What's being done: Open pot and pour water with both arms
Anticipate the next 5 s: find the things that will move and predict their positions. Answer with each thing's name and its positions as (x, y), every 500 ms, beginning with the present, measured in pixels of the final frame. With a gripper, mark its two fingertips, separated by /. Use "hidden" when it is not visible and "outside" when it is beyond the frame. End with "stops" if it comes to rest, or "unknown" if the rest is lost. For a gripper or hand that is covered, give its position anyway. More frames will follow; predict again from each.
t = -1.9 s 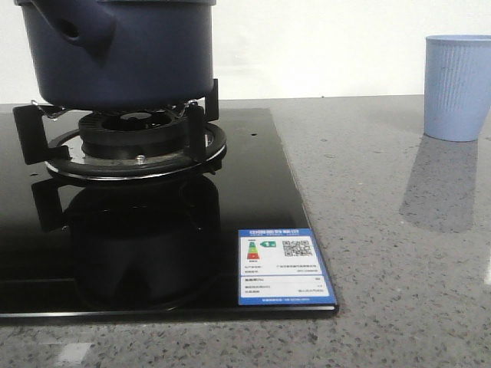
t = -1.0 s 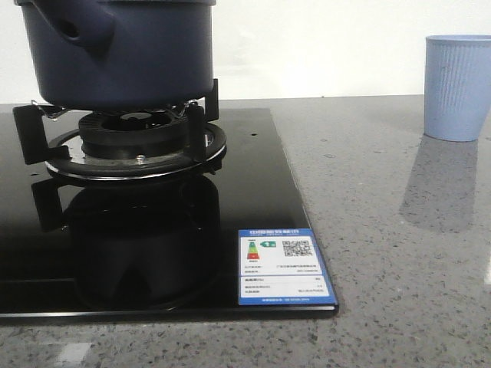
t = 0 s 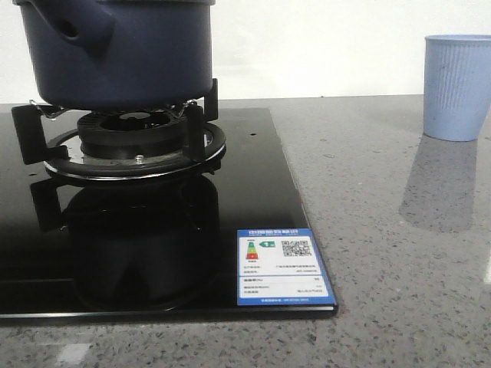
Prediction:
right gripper: outside outside outside outside outside outside outside (439, 75)/(489, 71) (427, 100)/(489, 96) (415, 103)/(489, 101) (423, 103)/(484, 101)

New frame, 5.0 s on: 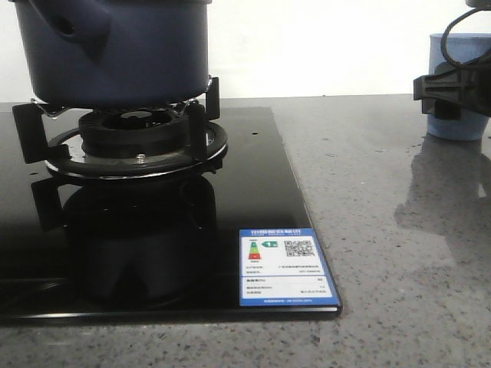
light blue ribbed cup: (459, 87) (430, 29) (361, 19) (293, 9) hidden hidden hidden hidden hidden hidden hidden
right gripper: (423, 103)/(484, 101) (392, 46)/(457, 40) (329, 32)/(377, 25) (266, 18)/(297, 10) outside outside outside outside outside outside outside

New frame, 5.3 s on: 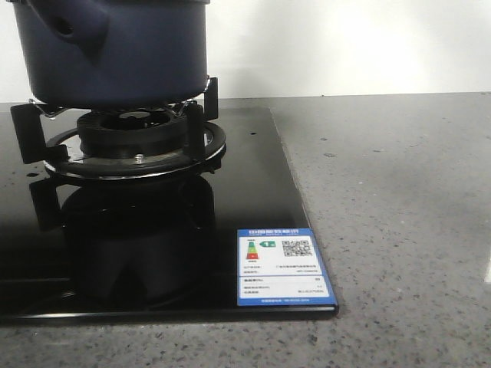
light blue ribbed cup: hidden hidden (461, 39) (451, 63) (442, 88) stops
right gripper: outside outside (423, 55)/(486, 50) (412, 80)/(477, 75) (400, 106)/(467, 101) (408, 92)/(481, 87) (461, 103)/(489, 101) outside outside outside outside

